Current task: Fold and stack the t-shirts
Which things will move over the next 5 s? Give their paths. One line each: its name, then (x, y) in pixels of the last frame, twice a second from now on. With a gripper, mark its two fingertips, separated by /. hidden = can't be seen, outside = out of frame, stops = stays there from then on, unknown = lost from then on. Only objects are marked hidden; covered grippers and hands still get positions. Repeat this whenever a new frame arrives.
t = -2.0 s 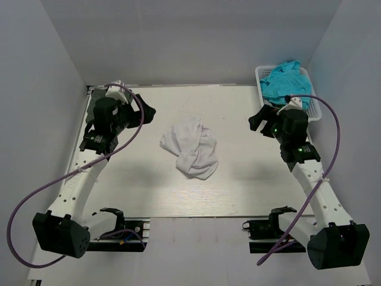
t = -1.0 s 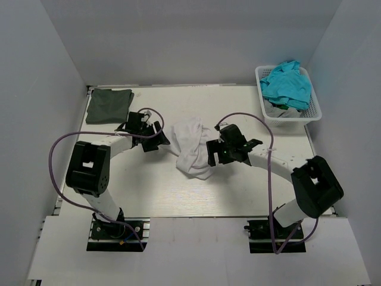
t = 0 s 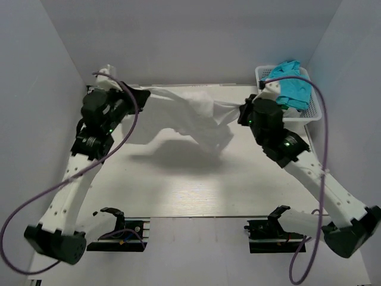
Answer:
white t-shirt: (182, 118) (183, 131) (190, 135) (197, 132) (198, 132) (198, 132) (196, 128) (195, 122) (193, 110) (191, 111) (193, 95)
robot's left gripper: (148, 91)/(148, 91) (144, 89)/(144, 89) (159, 97)/(174, 91) (147, 130)/(164, 124) (149, 152)/(164, 144) (153, 151)/(164, 144) (159, 147)/(159, 147) (150, 102)/(150, 102) (121, 55)/(121, 55) (106, 53)/(106, 53) (134, 41)/(134, 41)
robot's right gripper: (242, 107)/(242, 107) (249, 101)/(249, 101) (232, 102)/(241, 104) (234, 128)/(252, 130) (233, 151)/(250, 157) (233, 157)/(248, 164) (239, 153)/(239, 153) (251, 108)/(251, 108) (282, 67)/(282, 67) (293, 62)/(293, 62) (265, 49)/(265, 49)

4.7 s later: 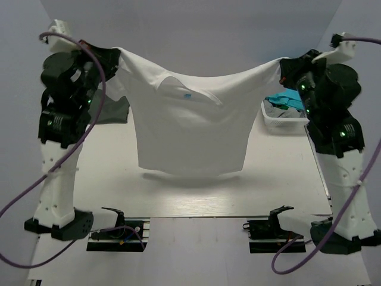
white t-shirt: (192, 116) (194, 83) (193, 113) (192, 146) (193, 154) (193, 154) (192, 153) (190, 151) (190, 149) (191, 148) (190, 144)
robot's left gripper: (117, 49)/(117, 49) (132, 29)/(132, 29) (130, 68)/(130, 68) (134, 178)/(150, 166) (138, 152)/(154, 141) (144, 177)/(159, 166) (141, 148)/(156, 138) (160, 108)/(174, 101) (162, 107)/(177, 102) (150, 128)/(166, 124) (148, 124)/(164, 120)
robot's right gripper: (283, 59)/(283, 59) (265, 33)/(265, 33) (261, 65)/(261, 65) (246, 156)/(263, 162) (238, 128)/(256, 133) (210, 114)/(225, 116) (221, 130)/(236, 133) (216, 178)/(233, 179) (210, 151)/(227, 151) (228, 138)/(245, 142) (233, 142)/(249, 146)

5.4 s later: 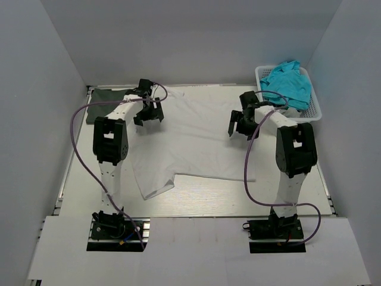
white t-shirt: (187, 139) (187, 139) (187, 139) (187, 139) (188, 139) (190, 135) (191, 129) (191, 124) (191, 124) (191, 136) (188, 157)
robot's left gripper: (144, 125)/(160, 121) (132, 179)/(151, 170) (141, 203)/(154, 194) (148, 197)/(148, 197) (149, 189)/(149, 189) (153, 167)/(153, 167) (156, 135)/(156, 135) (151, 120)/(161, 114) (149, 128)/(164, 120) (149, 149)/(164, 139) (137, 182)/(154, 170)
robot's right gripper: (231, 135)/(248, 139) (240, 153)/(258, 160) (241, 162)/(258, 170) (241, 166)/(258, 174) (242, 173)/(255, 180) (247, 167)/(247, 167) (246, 146)/(246, 146) (241, 131)/(254, 138) (232, 133)/(247, 141) (234, 148)/(249, 155) (234, 172)/(250, 179)

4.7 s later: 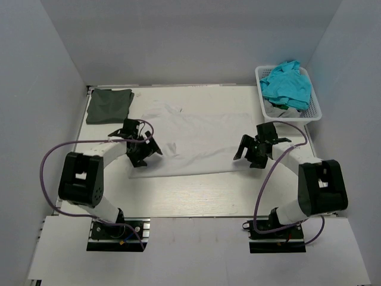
white t-shirt: (190, 143) (187, 165) (187, 166) (187, 166) (187, 166) (187, 167) (192, 173) (191, 179) (191, 181) (190, 182) (189, 179)
robot's left gripper: (146, 165)/(161, 155) (137, 156)/(153, 144) (137, 121)/(152, 112) (136, 127)/(146, 122) (142, 126)/(142, 126) (141, 134)/(141, 134) (142, 153)/(142, 153) (138, 182)/(138, 182) (133, 205)/(149, 192) (137, 188)/(154, 176) (142, 183)/(157, 171)
robot's right gripper: (235, 159)/(250, 166) (233, 158)/(249, 165) (235, 121)/(252, 126) (232, 113)/(248, 117) (234, 121)/(248, 124) (241, 124)/(241, 124) (244, 127)/(244, 127) (247, 135)/(247, 135) (245, 146)/(257, 149) (233, 139)/(250, 143) (223, 156)/(239, 159)

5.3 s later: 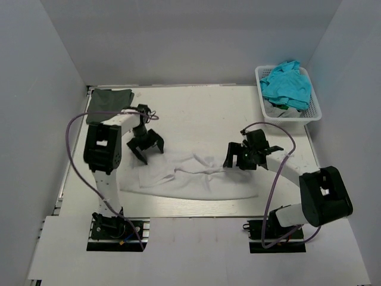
white t-shirt: (188, 175) (189, 160) (191, 145) (192, 137) (192, 137) (192, 137) (192, 137) (193, 135) (193, 127) (193, 118) (193, 116)
robot's left gripper: (147, 163)/(162, 153) (186, 99)/(196, 90) (199, 93)/(208, 86) (196, 73)/(208, 67) (168, 147)/(183, 144) (162, 186)/(177, 182) (169, 187)/(176, 185) (173, 183)/(173, 183) (178, 154)/(178, 154) (177, 127)/(177, 127) (184, 116)/(184, 116)
robot's right gripper: (224, 166)/(239, 168) (201, 190)/(212, 182) (190, 194)/(198, 184) (184, 173)/(194, 162) (203, 179)/(219, 176) (203, 187)/(219, 186) (205, 187)/(214, 187) (210, 186)/(210, 186) (205, 154)/(205, 154) (206, 126)/(206, 126) (208, 121)/(208, 121)

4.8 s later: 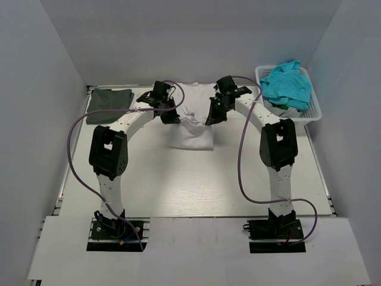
white t-shirt: (193, 117) (193, 115) (192, 115) (192, 114) (192, 115) (191, 122) (192, 138) (194, 146) (196, 144) (198, 135) (200, 138)
robot's left gripper: (180, 122)/(180, 122) (182, 117)/(182, 117) (170, 108)/(184, 101) (161, 129)/(176, 123) (163, 142)/(175, 138) (171, 140)/(171, 140) (170, 162)/(170, 162) (167, 155)/(167, 155) (173, 136)/(173, 136) (179, 120)/(179, 120) (173, 136)/(173, 136)
robot's right gripper: (207, 124)/(207, 124) (208, 122)/(208, 122) (202, 99)/(214, 106) (208, 122)/(222, 127) (206, 141)/(216, 145) (208, 144)/(208, 144) (215, 159)/(215, 159) (214, 159)/(214, 159) (215, 149)/(215, 149) (216, 136)/(216, 136) (222, 146)/(222, 146)

